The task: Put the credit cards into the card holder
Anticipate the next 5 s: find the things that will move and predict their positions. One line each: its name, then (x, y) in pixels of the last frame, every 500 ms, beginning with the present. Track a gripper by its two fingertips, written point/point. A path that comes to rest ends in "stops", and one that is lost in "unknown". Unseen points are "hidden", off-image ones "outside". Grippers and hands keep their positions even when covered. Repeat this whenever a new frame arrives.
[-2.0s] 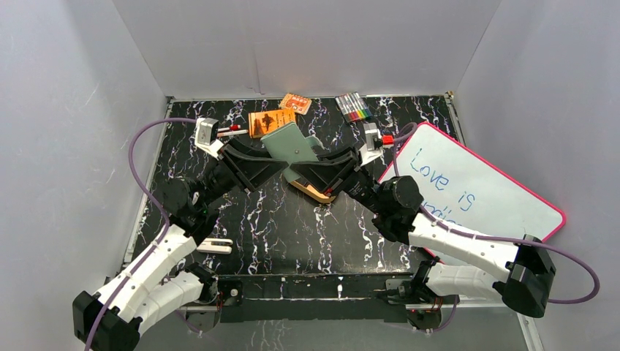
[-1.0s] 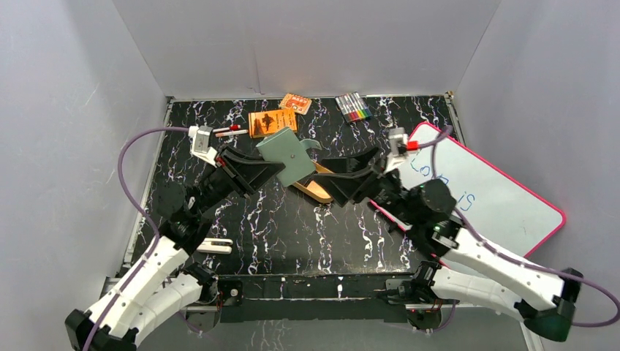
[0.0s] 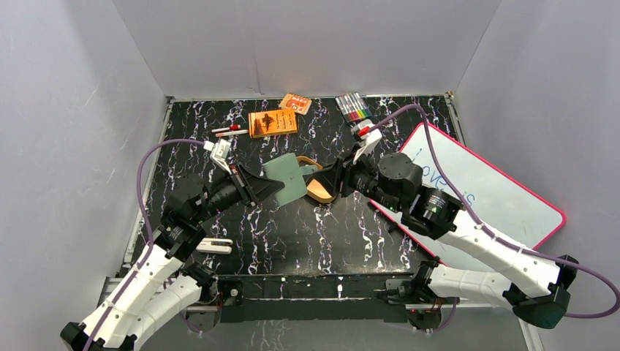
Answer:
robot's right gripper: (314, 173)/(323, 167) (316, 170)/(322, 167) (315, 173)/(317, 172) (313, 174)/(315, 173) (315, 173)/(315, 173) (306, 171)/(306, 171) (302, 173)/(302, 173) (297, 172)/(297, 172) (297, 176)/(297, 176) (294, 174)/(294, 174) (291, 175)/(291, 175)

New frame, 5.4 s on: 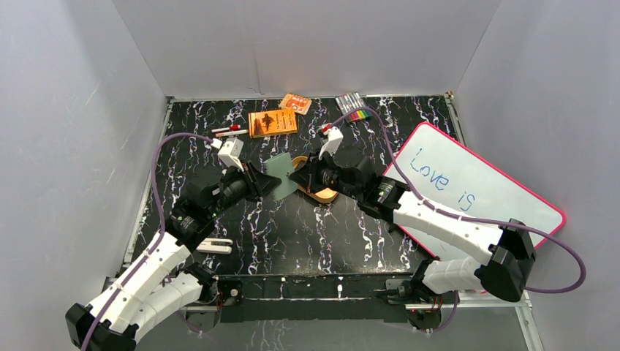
green card holder: (281, 176) (281, 176) (280, 177) (280, 177) (280, 177) (280, 177) (280, 178) (279, 178) (283, 192) (288, 208) (291, 221)
robot's left gripper: (279, 179)/(281, 179) (279, 179)/(281, 179) (278, 179)/(281, 180) (279, 181)/(282, 181) (281, 181)/(283, 182) (281, 181)/(283, 182) (282, 182)/(284, 183) (280, 183)/(282, 184) (280, 193)/(282, 195) (287, 219)/(287, 222) (289, 224)/(288, 227)
robot's right gripper: (290, 176)/(290, 176) (290, 175)/(290, 175) (288, 175)/(288, 175) (287, 176)/(287, 176) (287, 176)/(287, 176) (286, 177)/(286, 177) (286, 177)/(286, 177) (280, 182)/(286, 179) (299, 194)/(309, 177) (306, 218)/(311, 200) (298, 217)/(298, 204)

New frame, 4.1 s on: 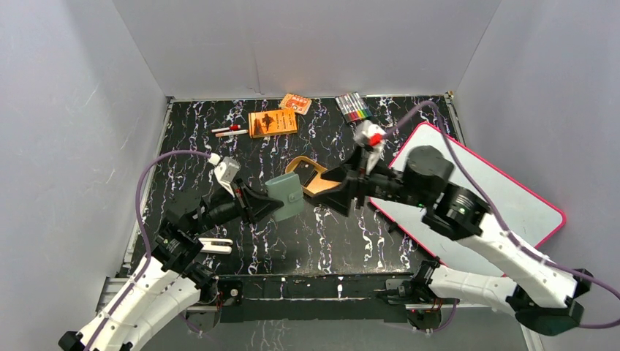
green card holder: (285, 197) (288, 210) (292, 222) (294, 218) (295, 211) (295, 209) (281, 191) (278, 194) (276, 199) (280, 202) (280, 203)
robot's left gripper: (282, 200)/(284, 202) (288, 220)/(288, 223) (289, 224)/(288, 227) (291, 217)/(287, 236) (295, 211)/(293, 225) (294, 215)/(294, 216) (284, 195)/(285, 196) (265, 208)/(267, 207) (276, 203)/(278, 202) (281, 206)/(283, 205) (279, 209)/(282, 206)
robot's right gripper: (310, 195)/(318, 176) (304, 219)/(308, 202) (296, 216)/(295, 206) (294, 213)/(294, 211) (298, 200)/(298, 199) (297, 197)/(298, 196) (303, 196)/(318, 180) (327, 187)/(351, 177) (329, 195)/(353, 186) stops

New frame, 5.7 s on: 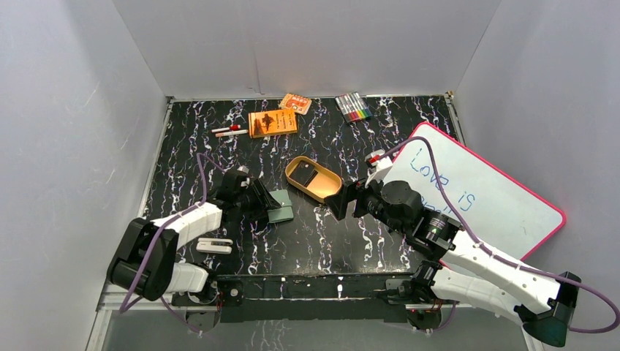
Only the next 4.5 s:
robot's left gripper: (269, 213)/(279, 205) (277, 210)/(286, 207) (280, 228)/(281, 228) (282, 223)/(283, 222) (274, 214)/(276, 213) (260, 217)/(278, 211) (246, 201)/(270, 191) (230, 176)/(256, 160) (208, 130)/(242, 128) (214, 157)/(247, 157)
robot's right gripper: (325, 197)/(349, 188) (325, 198)/(348, 188) (323, 199)/(346, 190) (323, 200)/(346, 190) (323, 200)/(346, 191) (323, 196)/(348, 190) (317, 177)/(344, 176) (311, 127)/(341, 126) (297, 128)/(333, 116) (347, 133)/(379, 130)

